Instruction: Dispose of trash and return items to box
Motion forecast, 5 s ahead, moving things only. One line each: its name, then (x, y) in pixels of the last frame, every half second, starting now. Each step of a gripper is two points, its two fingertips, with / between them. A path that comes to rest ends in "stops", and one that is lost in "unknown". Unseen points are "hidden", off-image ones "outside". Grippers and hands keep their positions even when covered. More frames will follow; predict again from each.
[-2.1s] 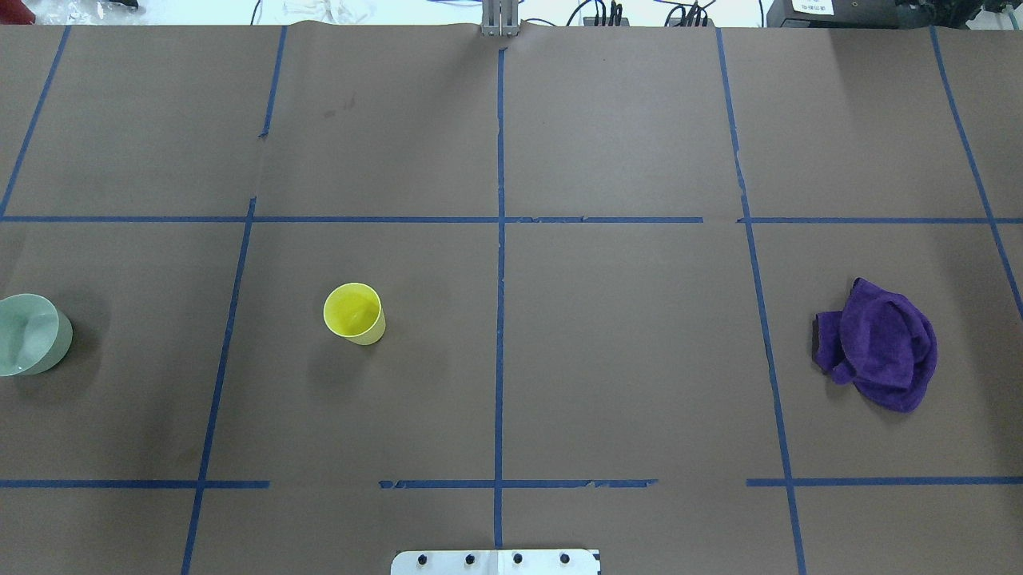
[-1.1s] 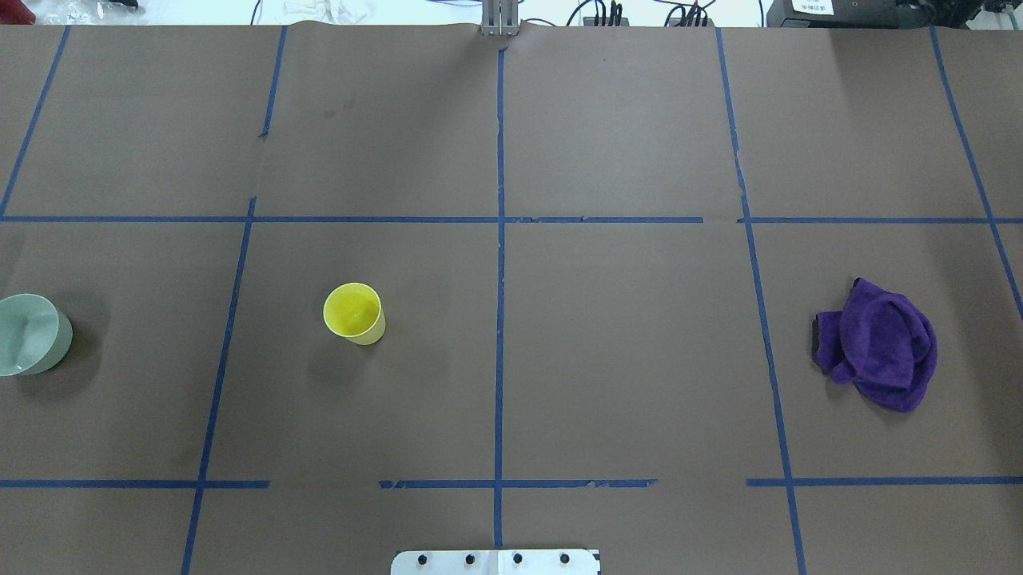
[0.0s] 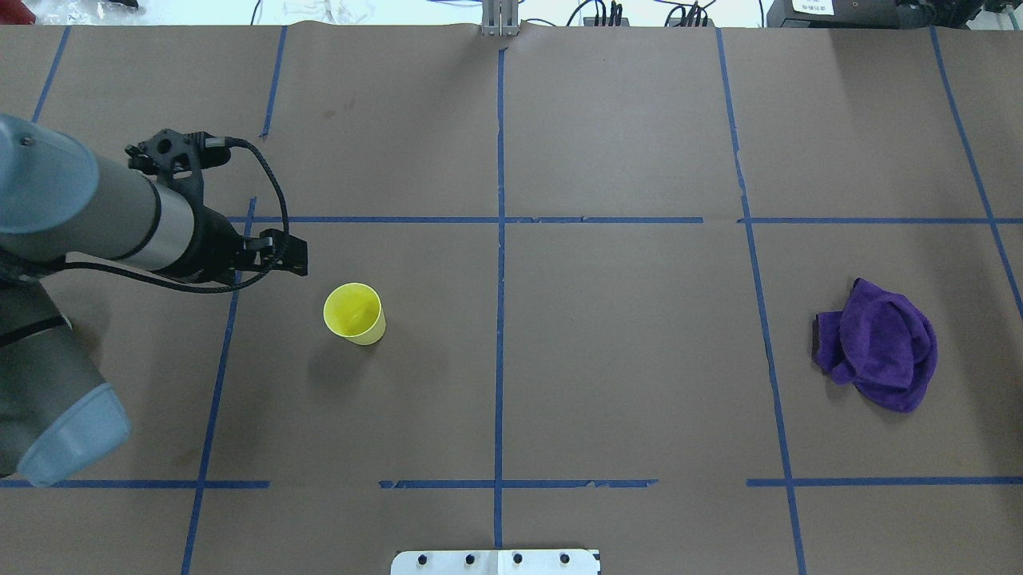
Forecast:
yellow plastic cup: (353, 313) (353, 313) (353, 313) (354, 310) (349, 297) (312, 236) (269, 190) (239, 170) (208, 150) (185, 134) hidden
purple cloth: (879, 343) (879, 343) (879, 343) (879, 343) (879, 343) (879, 343) (879, 343) (876, 342) (873, 341) (874, 331) (886, 292)
left gripper: (305, 246)/(305, 272) (350, 282)/(346, 303) (364, 295)/(357, 316) (360, 295)/(349, 316) (350, 283)/(335, 305) (306, 220)/(292, 245) (261, 171)/(248, 199) (229, 151)/(217, 179) (197, 130)/(185, 159) (173, 115)/(161, 144) outside
right gripper: outside outside outside outside outside outside (948, 263)/(941, 283) (922, 279)/(918, 297) (897, 295)/(896, 312) (885, 297)/(886, 312) (916, 255)/(917, 269)

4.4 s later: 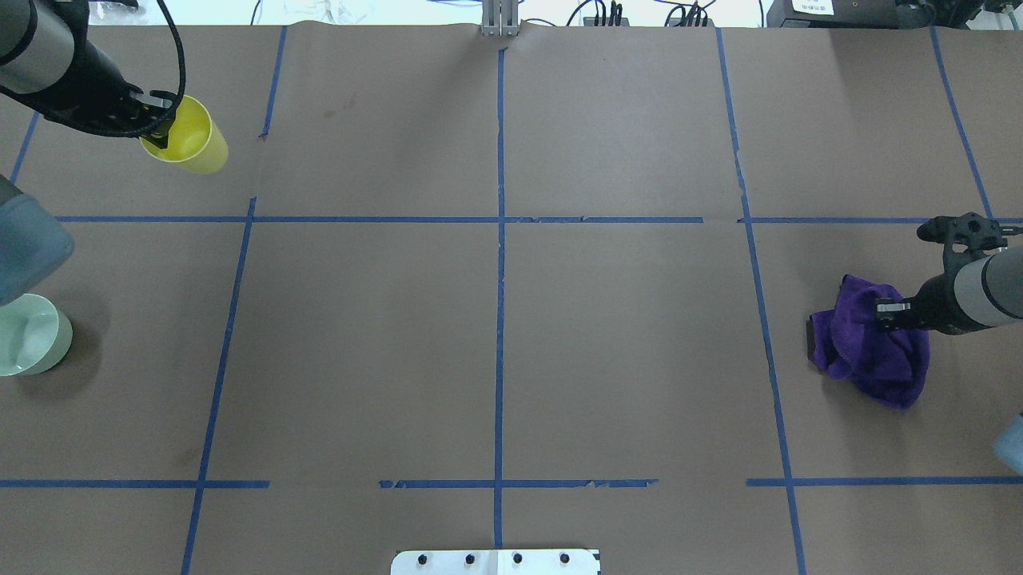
purple cloth: (871, 340) (883, 301) (896, 263) (908, 224) (950, 218) (997, 238) (1015, 252) (1020, 259) hidden hidden hidden
right gripper: (878, 307)/(879, 323) (908, 265)/(910, 279) (939, 224)/(941, 236) (970, 183)/(972, 192) outside outside outside outside outside outside outside

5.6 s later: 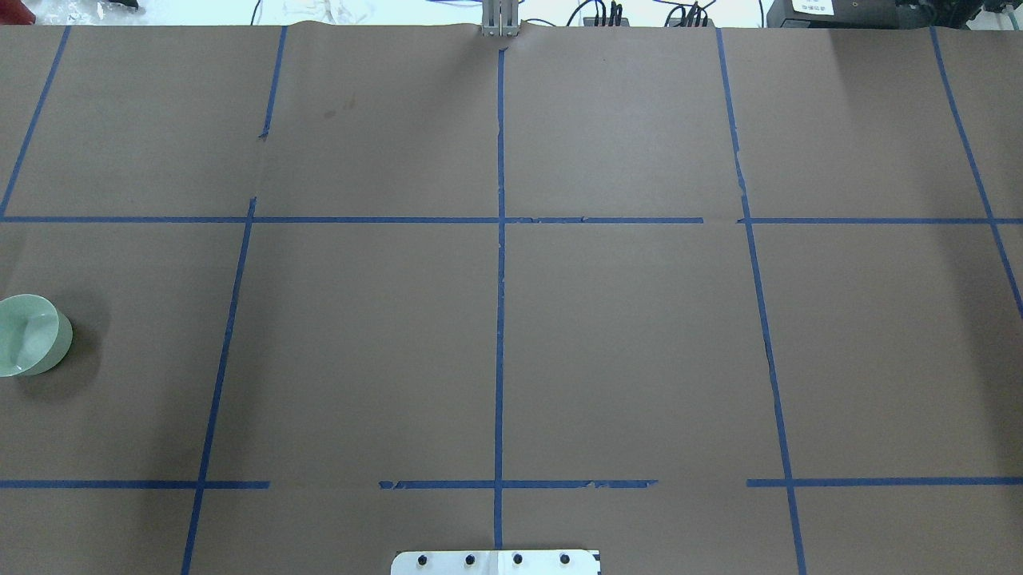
left gripper: outside outside (11, 268)/(11, 281) outside outside (20, 339)/(18, 351) (19, 346)/(17, 359) outside outside outside outside

